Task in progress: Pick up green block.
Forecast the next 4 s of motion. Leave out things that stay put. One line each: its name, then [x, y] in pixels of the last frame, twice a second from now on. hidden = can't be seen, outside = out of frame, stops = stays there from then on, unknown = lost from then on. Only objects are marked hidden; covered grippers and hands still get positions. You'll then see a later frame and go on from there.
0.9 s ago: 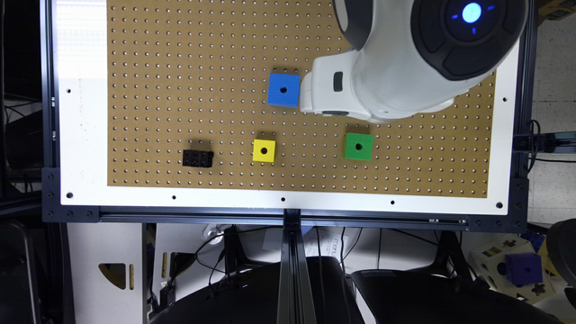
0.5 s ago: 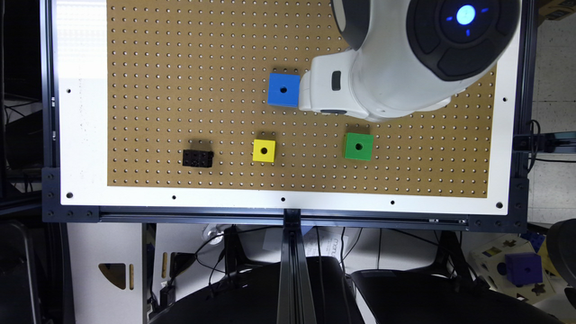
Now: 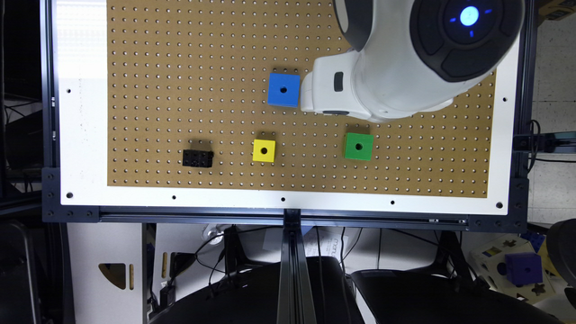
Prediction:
gripper: [354, 110] [352, 122] [359, 125] [359, 137] [359, 142] stops

